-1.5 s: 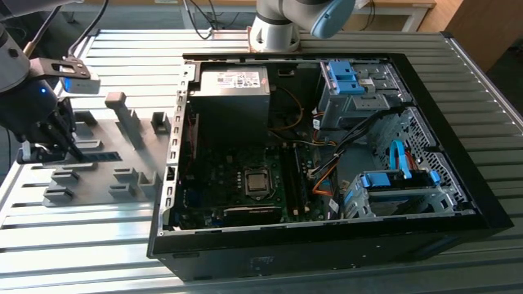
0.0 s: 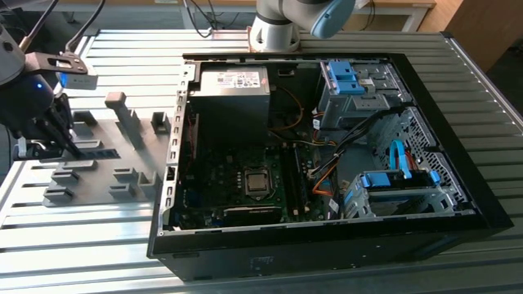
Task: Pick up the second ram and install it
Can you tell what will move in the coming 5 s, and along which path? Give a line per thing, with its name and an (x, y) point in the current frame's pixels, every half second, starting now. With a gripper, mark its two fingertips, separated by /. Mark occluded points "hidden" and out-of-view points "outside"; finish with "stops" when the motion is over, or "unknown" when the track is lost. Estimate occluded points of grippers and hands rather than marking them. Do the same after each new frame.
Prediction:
RAM stick: (73, 155) (71, 154) (70, 152) (69, 149) (67, 147) (65, 143) (63, 140) (58, 136) (54, 131) (49, 126) (45, 121)
gripper: (75, 156)/(74, 158) (73, 154)/(72, 156) (72, 153)/(71, 155) (70, 151)/(69, 153) (68, 149)/(67, 151) (65, 146)/(64, 148) (61, 142)/(60, 144) (57, 137)/(56, 139) (53, 133)/(52, 136) (50, 129)/(49, 131) (45, 124)/(44, 126)

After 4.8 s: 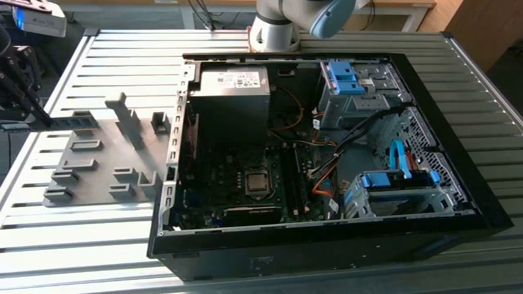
RAM stick: (47, 123) (43, 118) (39, 113) (35, 108) (30, 102) (25, 95) (21, 91) (21, 91) (24, 91) (27, 91) (32, 91)
gripper: (47, 126)/(46, 128) (42, 121)/(40, 123) (38, 117)/(37, 119) (34, 112)/(33, 114) (27, 104)/(26, 107) (20, 97)/(18, 99) (18, 94)/(16, 97) (17, 94)/(16, 96) (19, 94)/(18, 96) (23, 94)/(22, 96) (29, 94)/(27, 96)

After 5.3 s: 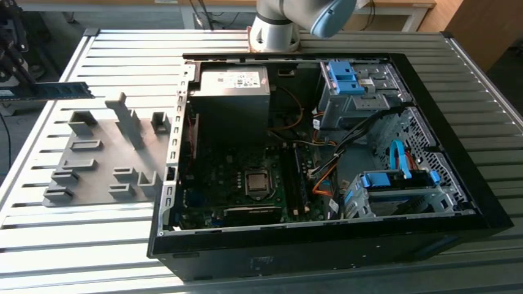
RAM stick: (35, 91) (40, 91) (43, 90) (43, 90) (44, 89) (46, 89) (47, 89) (49, 89) stops
gripper: (32, 94)/(31, 96) (39, 94)/(38, 96) (42, 94)/(41, 96) (41, 93)/(40, 95) (41, 92)/(40, 94) (44, 92)/(43, 94) (46, 92)/(45, 94) (48, 92)/(46, 94) (49, 92)/(47, 94) stops

